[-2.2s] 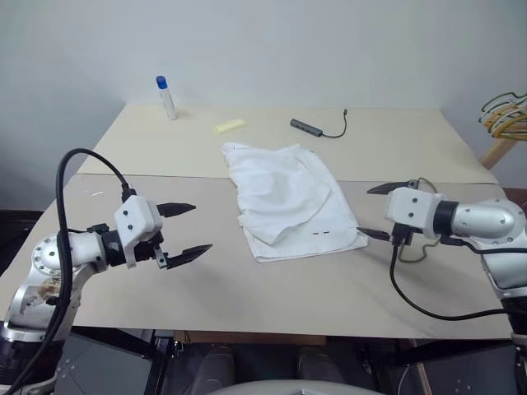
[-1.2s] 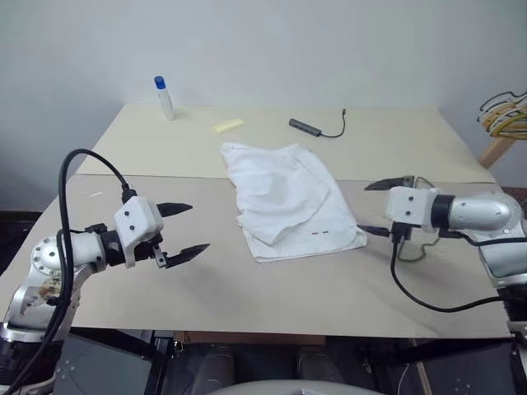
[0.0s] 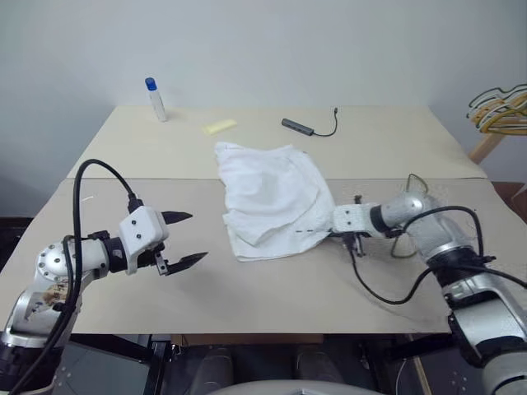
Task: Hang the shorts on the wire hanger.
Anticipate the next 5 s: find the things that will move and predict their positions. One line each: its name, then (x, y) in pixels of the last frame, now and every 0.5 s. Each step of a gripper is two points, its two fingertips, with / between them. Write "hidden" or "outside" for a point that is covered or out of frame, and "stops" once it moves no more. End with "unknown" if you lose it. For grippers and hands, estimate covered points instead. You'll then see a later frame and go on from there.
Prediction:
white shorts: (274, 201) (255, 203) (240, 206) (233, 207) (231, 207) (230, 207) (226, 208) (220, 211) (213, 213) (225, 215) (240, 218)
left gripper: (194, 216)/(208, 253) (195, 218)/(210, 255) (205, 223)/(218, 260) (236, 234)/(249, 267) (242, 246)/(256, 277) (243, 255)/(250, 267) (228, 257)/(232, 262) (203, 254)/(206, 260) (177, 251)/(179, 258) (181, 235)/(183, 242) (187, 216)/(189, 221)
right gripper: (326, 230)/(327, 235) (279, 236)/(281, 252) (254, 235)/(256, 263) (287, 210)/(283, 243) (296, 198)/(287, 230) (299, 194)/(290, 226) (296, 196)/(289, 222) (288, 201)/(285, 217) (281, 207)/(282, 211) (293, 208)/(294, 213) (308, 211)/(308, 216)

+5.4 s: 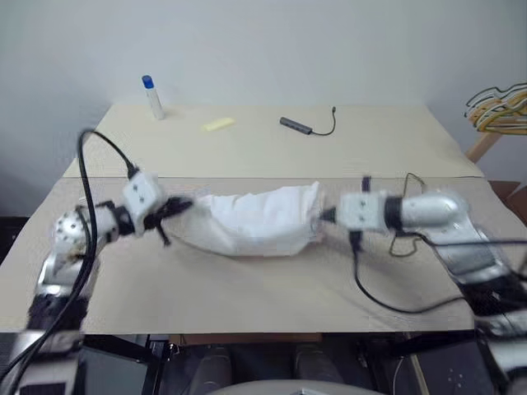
white shorts: (251, 221) (218, 83) (242, 207) (241, 236) (237, 242) (234, 248) (228, 253) (225, 255) (221, 257) (224, 255) (226, 254)
green wire hanger: (422, 218) (419, 214) (417, 217) (424, 220) (423, 220) (422, 219) (414, 214) (408, 210) (401, 207) (351, 160) (279, 127)
left gripper: (192, 200)/(194, 204) (97, 45)/(103, 47) (165, 233)/(169, 238) (170, 289)/(175, 301) (186, 256)/(192, 285) (203, 224)/(210, 269) (212, 206)/(220, 258) (213, 202)/(221, 254) (213, 197)/(222, 249) (219, 168)/(239, 189) (234, 150)/(249, 152)
right gripper: (319, 214)/(319, 218) (335, 52)/(333, 56) (322, 216)/(322, 220) (338, 263)/(340, 268) (362, 239)/(367, 246) (387, 215)/(394, 224) (394, 205)/(400, 214) (390, 208)/(395, 214) (386, 211)/(390, 214) (344, 190)/(345, 193) (293, 176)/(291, 180)

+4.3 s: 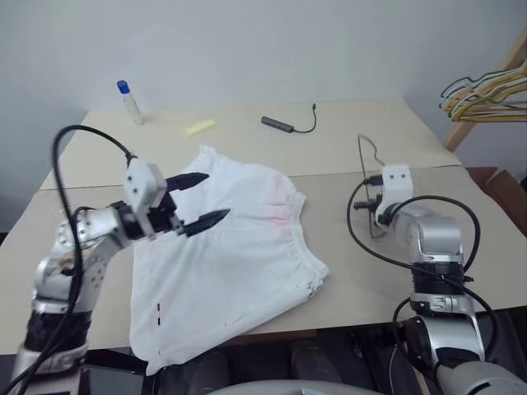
green wire hanger: (390, 184) (293, 125) (258, 131) (253, 132) (236, 127) (228, 118) (231, 111) (232, 115) (248, 125) (308, 180) (367, 235)
left gripper: (209, 175)/(231, 210) (233, 156)/(253, 159) (236, 141)/(242, 142) (236, 136)/(238, 137) (214, 130)/(218, 132) (198, 123)/(200, 126) (191, 117)/(194, 121) (191, 117)/(193, 121) (208, 133)/(213, 139) (218, 163)/(228, 179) (228, 193)/(244, 220)
right gripper: (372, 201)/(375, 205) (302, 173)/(301, 176) (280, 181)/(278, 185) (278, 181)/(273, 189) (300, 172)/(282, 195) (300, 193)/(291, 213) (277, 212)/(278, 229) (273, 217)/(274, 225) (282, 221)/(282, 225) (331, 254)/(331, 258) (381, 287)/(381, 290)

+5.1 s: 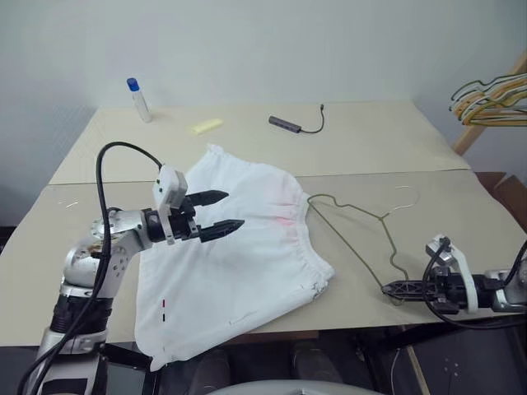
white shorts: (229, 253) (229, 253) (229, 253) (229, 253) (231, 253) (238, 249) (240, 246) (232, 256) (225, 262) stops
green wire hanger: (368, 236) (373, 236) (364, 238) (347, 235) (335, 231) (324, 208) (314, 191) (278, 207) (259, 197) (256, 200) (252, 202)
left gripper: (230, 194)/(245, 221) (231, 198)/(248, 225) (232, 199)/(248, 225) (231, 202)/(247, 228) (230, 206)/(248, 231) (228, 206)/(246, 232) (218, 193)/(235, 224) (200, 132)/(211, 178) (226, 162)/(221, 200) (229, 172)/(225, 201) (232, 182)/(229, 201)
right gripper: (382, 287)/(382, 290) (385, 286)/(385, 290) (378, 292)/(378, 295) (372, 287)/(373, 290) (368, 280)/(369, 283) (354, 256)/(355, 260) (343, 243)/(344, 246) (333, 243)/(334, 246) (319, 228)/(319, 231) stops

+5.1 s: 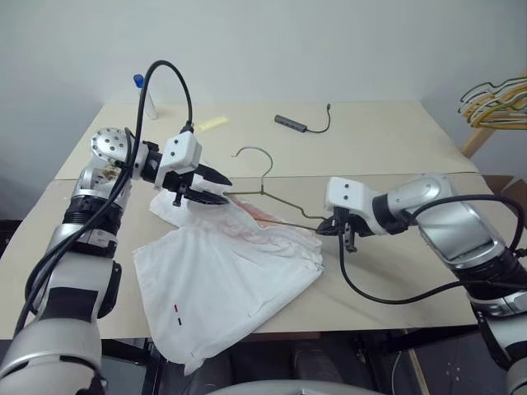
white shorts: (221, 263) (219, 262) (215, 259) (207, 254) (208, 254) (220, 251) (242, 244) (252, 238) stops
green wire hanger: (251, 202) (250, 195) (246, 185) (237, 170) (239, 170) (238, 173) (239, 177) (241, 177) (246, 175) stops
left gripper: (232, 184)/(230, 202) (226, 181)/(227, 194) (218, 174)/(222, 183) (208, 160)/(212, 170) (210, 160)/(214, 170) (209, 163)/(213, 173) (208, 168)/(211, 177) (210, 168)/(214, 177) (216, 166)/(219, 175) stops
right gripper: (315, 230)/(316, 233) (317, 216)/(316, 227) (323, 204)/(317, 222) (332, 213)/(319, 227) (292, 238)/(292, 243) (308, 228)/(308, 232) (328, 206)/(329, 210) (328, 185)/(329, 189) (310, 175)/(307, 183) (309, 176)/(298, 199) (301, 173)/(293, 192)

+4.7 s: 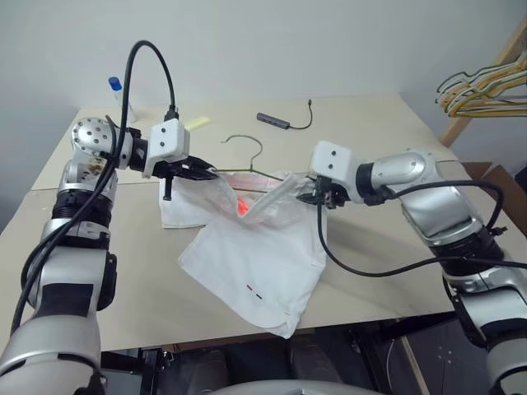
white shorts: (254, 239) (254, 238) (255, 236) (259, 229) (306, 215) (419, 200) (487, 202) (487, 214) (492, 222) (492, 225) (503, 245)
green wire hanger: (248, 178) (249, 175) (249, 170) (266, 158) (347, 142) (497, 146) hidden hidden hidden hidden hidden
left gripper: (216, 168)/(219, 177) (217, 165)/(221, 175) (221, 156)/(223, 172) (209, 123)/(218, 151) (198, 96)/(218, 137) (221, 120)/(238, 159) (226, 114)/(244, 158) (224, 119)/(241, 165) (223, 122)/(239, 169) (226, 125)/(242, 172) (205, 158)/(225, 196)
right gripper: (306, 176)/(296, 197) (298, 170)/(291, 188) (297, 176)/(292, 188) (310, 179)/(307, 186) (376, 180)/(374, 185) (494, 173)/(499, 184) outside outside outside outside outside

